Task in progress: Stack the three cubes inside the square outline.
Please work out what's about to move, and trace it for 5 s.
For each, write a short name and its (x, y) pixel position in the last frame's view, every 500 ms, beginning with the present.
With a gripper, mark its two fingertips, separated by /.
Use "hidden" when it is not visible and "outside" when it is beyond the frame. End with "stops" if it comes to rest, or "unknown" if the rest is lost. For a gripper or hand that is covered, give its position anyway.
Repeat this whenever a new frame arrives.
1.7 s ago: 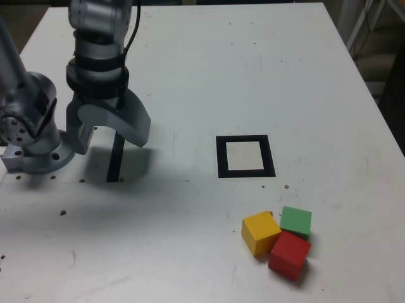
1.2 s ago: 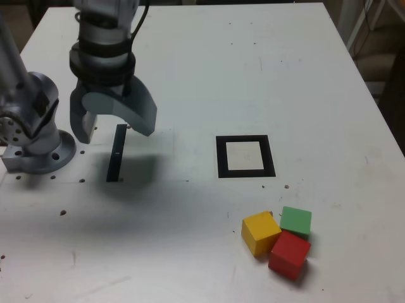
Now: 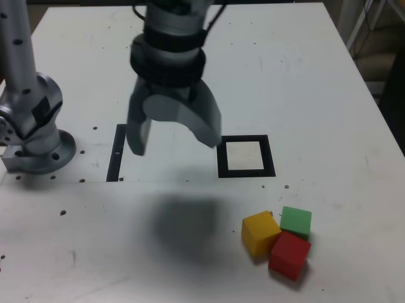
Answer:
gripper: (208, 158)/(144, 144) (232, 181)/(162, 165) (262, 203)/(188, 188) (291, 227)/(216, 214) (307, 253)/(228, 240) (314, 273)/(236, 262) (323, 276)/(249, 266) (324, 287)/(252, 277) (325, 290)/(258, 280) (326, 286)/(263, 275) (320, 286)/(263, 276)

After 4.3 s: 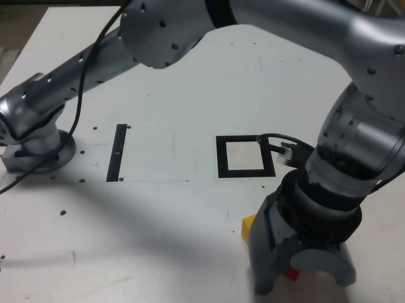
red cube: (289, 255) (289, 255) (289, 255) (288, 253) (281, 234) (260, 196) (244, 167) (230, 142) (234, 136) (242, 140) (245, 144)
yellow cube: (261, 233) (260, 233) (260, 232) (259, 230) (254, 227) stops
gripper: (326, 288)/(261, 278) (323, 286)/(263, 275) (313, 286)/(263, 276) (298, 281)/(264, 275) (296, 262)/(260, 256) (275, 223)/(238, 217) (256, 187)/(223, 180) (239, 167)/(207, 160) (245, 156)/(216, 153) (256, 160)/(230, 159) (260, 163)/(233, 162)

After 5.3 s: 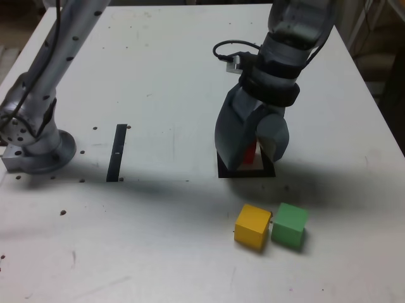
gripper: (257, 166)/(231, 165) (278, 166)/(234, 164) (272, 154)/(224, 153) (279, 144)/(222, 143) (277, 165)/(214, 159) (272, 197)/(204, 183) (266, 220)/(199, 195) (265, 226)/(199, 194) (270, 247)/(210, 204) (253, 254)/(198, 209) (250, 271)/(197, 226)

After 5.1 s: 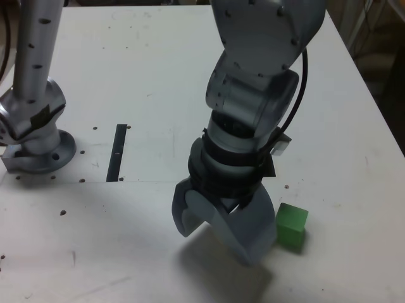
yellow cube: hidden hidden (252, 226) (252, 225) (249, 222) (242, 208) (233, 163) (234, 128) (243, 119) (248, 123) (251, 130)
gripper: (250, 274)/(197, 229) (257, 293)/(205, 247) (269, 279)/(218, 239) (263, 272)/(221, 240) (247, 256)/(226, 240) (244, 245)/(223, 229) (239, 196)/(216, 184) (239, 157)/(216, 148) (259, 147)/(235, 141) (259, 148)/(236, 143) (262, 157)/(239, 151)

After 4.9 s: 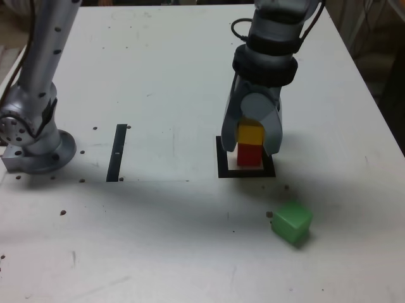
green cube: (292, 221) (292, 221) (292, 221) (292, 221) (292, 221) (292, 221) (292, 221) (292, 221) (291, 220) (283, 217) (275, 185)
gripper: (262, 155)/(239, 149) (295, 165)/(238, 151) (288, 150)/(230, 138) (300, 145)/(237, 133) (313, 173)/(245, 157) (314, 215)/(249, 184) (320, 233)/(264, 188) (313, 248)/(264, 203) (289, 236)/(266, 216) (281, 229)/(266, 216) (282, 202)/(266, 190)

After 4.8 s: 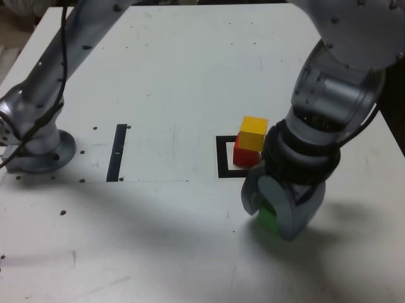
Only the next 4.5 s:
green cube: (278, 213) (271, 145) (261, 126) (251, 108) (248, 106) (250, 112) stops
gripper: (280, 227)/(266, 214) (281, 158)/(263, 148) (261, 116)/(242, 111) (258, 110)/(240, 106) (256, 117)/(238, 113) (265, 125)/(240, 119) (295, 129)/(236, 115) (284, 115)/(224, 102) (235, 101)/(175, 89) (192, 114)/(134, 101)

